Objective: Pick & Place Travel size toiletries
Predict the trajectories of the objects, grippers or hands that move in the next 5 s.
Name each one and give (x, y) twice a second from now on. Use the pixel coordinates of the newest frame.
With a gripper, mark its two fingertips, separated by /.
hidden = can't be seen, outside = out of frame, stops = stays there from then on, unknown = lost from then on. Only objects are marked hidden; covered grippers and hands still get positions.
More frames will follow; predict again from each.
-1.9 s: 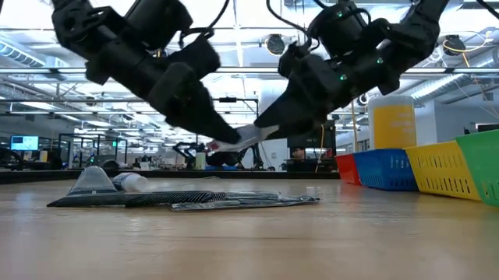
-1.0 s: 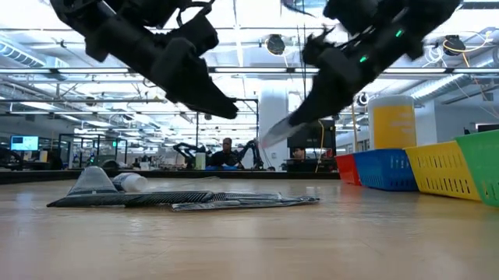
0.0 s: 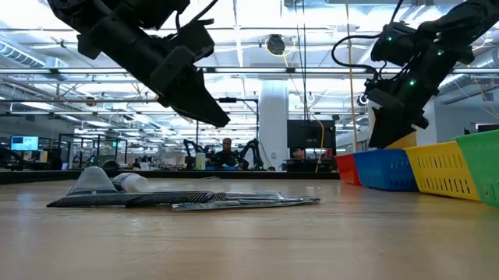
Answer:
dark gray tube: (93, 183) (93, 183) (93, 183) (91, 183) (95, 184) (105, 185) (137, 155) (340, 108) (432, 85) (446, 80) hidden
toothpaste tube with white cap: (128, 184) (128, 184) (128, 184) (138, 184) (141, 184) (160, 184) (166, 183) stops
robot's left gripper: (227, 124)/(229, 121) (220, 106)/(219, 102) (103, 142)/(88, 145) (91, 178)/(58, 185) (100, 171)/(84, 165) (122, 196)/(141, 187) (164, 161)/(167, 158) (369, 67)/(373, 60) (450, 86)/(460, 81) (453, 67)/(464, 62) (450, 84)/(477, 74)
robot's right gripper: (368, 153)/(374, 155) (328, 94)/(331, 105) (304, 99)/(301, 110) (306, 104)/(302, 114) (307, 107)/(303, 117) (313, 120)/(309, 128) (348, 69)/(338, 82) outside/(392, 7) outside stops

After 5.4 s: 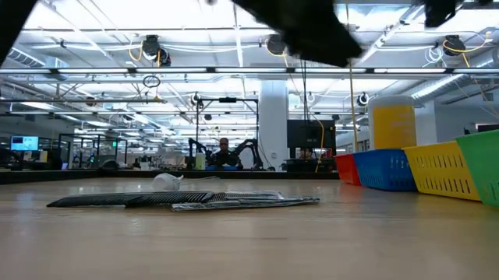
toothpaste tube with white cap: (166, 183) (166, 183) (166, 183) hidden hidden hidden hidden (197, 183) stops
black comb: (131, 199) (131, 199) (131, 199) (150, 196) (172, 192) (190, 188) (182, 192) (178, 194) stops
comb in plastic wrapper: (218, 197) (218, 197) (218, 197) (222, 196) (228, 193) (237, 188) hidden hidden hidden hidden hidden
comb in plastic wrapper: (246, 204) (246, 204) (246, 204) (287, 202) (317, 202) (326, 203) stops
robot's left gripper: (351, 64)/(361, 55) (218, 113)/(219, 106) (112, 125)/(111, 124) (180, 216)/(180, 216) (235, 210)/(235, 210) (240, 200)/(240, 200) (250, 167)/(249, 166) (251, 163)/(250, 162) (254, 157)/(253, 156) (241, 23)/(238, 18) (216, 33)/(213, 28)
robot's right gripper: outside (305, 65)/(301, 81) (243, 146)/(248, 177) (242, 178)/(248, 206) (247, 184)/(251, 209) (252, 193)/(252, 194) (412, 95)/(412, 95) outside outside outside (309, 98)/(299, 126)

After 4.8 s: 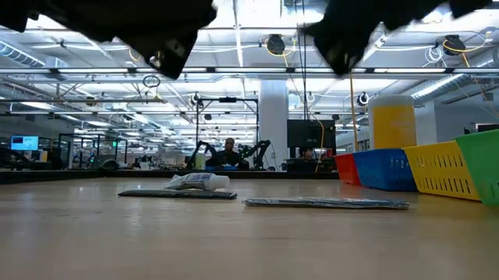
comb in plastic wrapper: (326, 203) (326, 203) (338, 201) (335, 201) (323, 200) (327, 198) (343, 190) (358, 161) (394, 69) (493, 59) hidden
robot's left gripper: (213, 6)/(209, 1) (284, 154)/(283, 154) (301, 218)/(301, 218) (300, 233)/(300, 233) (302, 236)/(302, 236) (301, 236)/(302, 236) (301, 240)/(301, 240) (305, 238)/(306, 239) (302, 225)/(304, 225) (265, 126)/(265, 126) (177, 107)/(176, 107)
robot's right gripper: (307, 5)/(294, 35) (338, 162)/(329, 192) (349, 197)/(341, 223) (337, 200)/(332, 221) (314, 166)/(314, 194) (325, 192)/(327, 209) (328, 207)/(328, 230) (340, 194)/(339, 197) (429, 75)/(428, 76) outside outside

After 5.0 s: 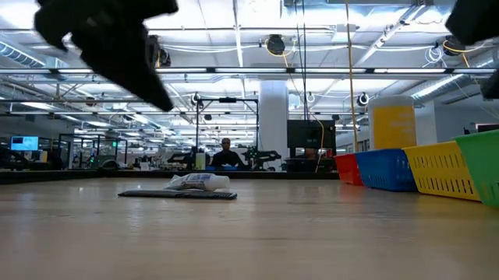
toothpaste tube with white cap: (197, 183) (197, 183) (204, 178) (222, 161) (247, 143) (301, 133) hidden hidden hidden hidden hidden
robot's left gripper: (177, 107)/(176, 107) (195, 153)/(192, 157) (193, 188)/(184, 193) (221, 164)/(220, 164) (231, 149)/(230, 149) (234, 151)/(228, 150) (232, 149)/(222, 141) (204, 106)/(191, 87) (162, 105)/(144, 91) (140, 176)/(140, 176) (179, 226)/(179, 226)
robot's right gripper: outside (390, 19)/(367, 49) (345, 82)/(326, 99) (269, 135)/(271, 133) (240, 141)/(241, 141) (303, 126)/(304, 126) (369, 143)/(371, 143) (368, 156)/(372, 157) (324, 94)/(325, 109) (260, 100)/(258, 119) (217, 175)/(225, 195)

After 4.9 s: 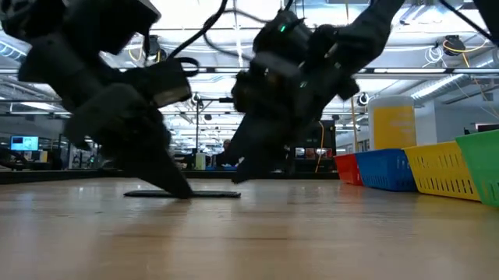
black comb: (182, 194) (198, 187) (214, 180) (303, 151) (433, 76) hidden hidden hidden hidden hidden hidden
robot's left gripper: (169, 219)/(169, 219) (195, 224)/(195, 224) (200, 222)/(200, 222) (198, 185)/(197, 185) (212, 155)/(212, 155) (224, 140)/(225, 139) (228, 70)/(228, 68) (232, 84)/(232, 83) (204, 98)/(204, 97) (173, 110)/(173, 109) (142, 77)/(141, 75)
robot's right gripper: (219, 162)/(226, 183) (218, 189)/(225, 208) (230, 211)/(233, 217) (304, 164)/(304, 164) outside outside (400, 91)/(393, 99) (409, 90)/(409, 90) (397, 104)/(397, 104) stops

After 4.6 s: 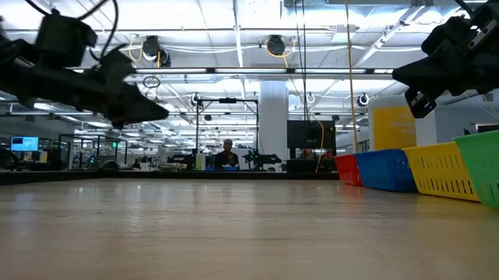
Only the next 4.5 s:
robot's left gripper: (171, 112)/(172, 111) (136, 79)/(135, 78) (115, 66)/(113, 64) stops
robot's right gripper: (397, 103)/(397, 104) (397, 103)/(397, 104) (397, 104)/(397, 104) (397, 103)/(397, 104) (397, 104)/(397, 104) (407, 84)/(406, 84) (403, 86)/(402, 86) stops

